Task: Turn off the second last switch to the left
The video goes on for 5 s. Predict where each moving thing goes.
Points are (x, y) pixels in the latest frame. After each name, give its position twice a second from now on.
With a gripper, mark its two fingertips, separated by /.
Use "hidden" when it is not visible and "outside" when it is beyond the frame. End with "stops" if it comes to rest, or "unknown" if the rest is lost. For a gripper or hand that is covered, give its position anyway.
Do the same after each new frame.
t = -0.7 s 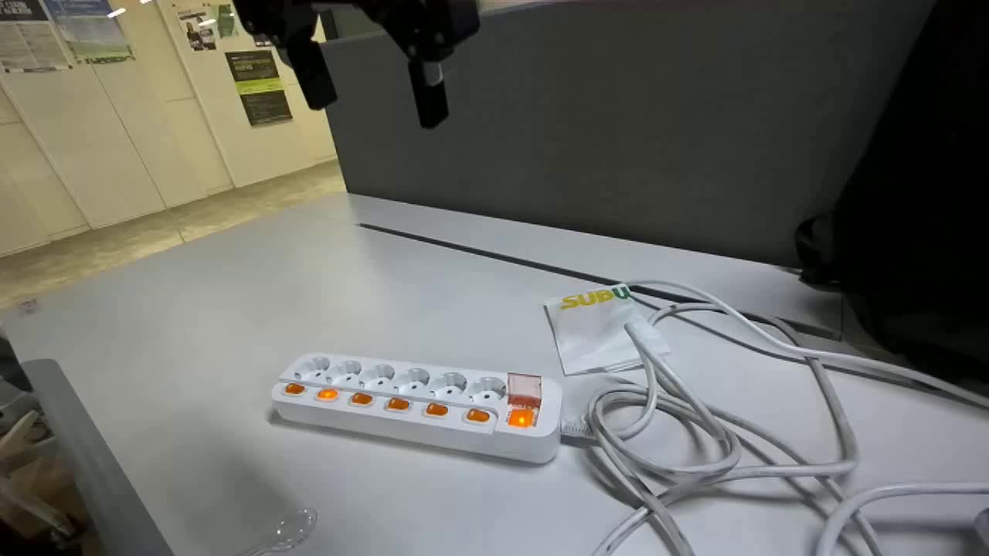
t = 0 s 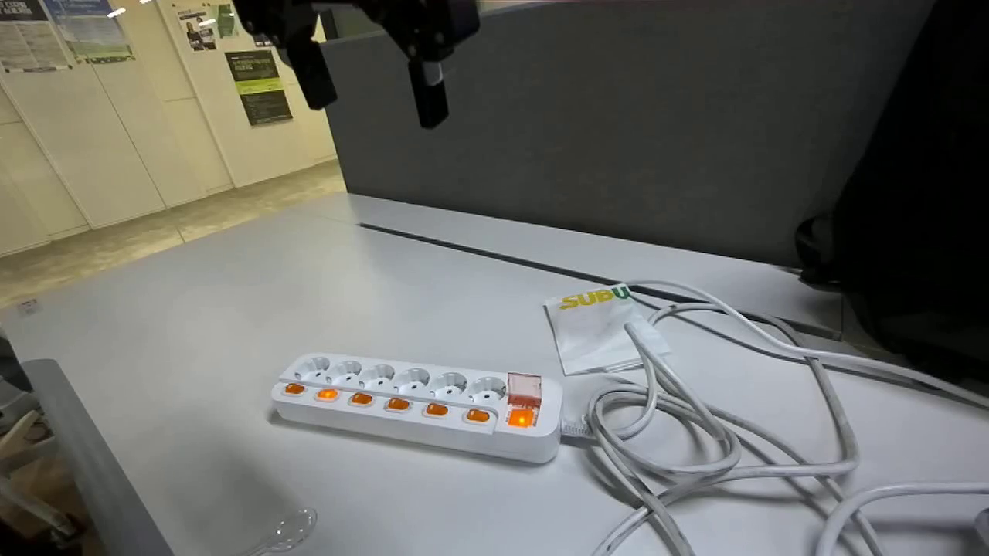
black robot gripper: (326, 103)/(431, 124) (311, 136)/(413, 148) (294, 177)/(392, 181) (286, 269)/(344, 268) (303, 319)/(322, 317) (310, 340)/(319, 339) (307, 365)/(316, 363) (300, 392)/(310, 389) (303, 396)/(312, 394) (314, 392)/(323, 390) (323, 394)/(332, 393)

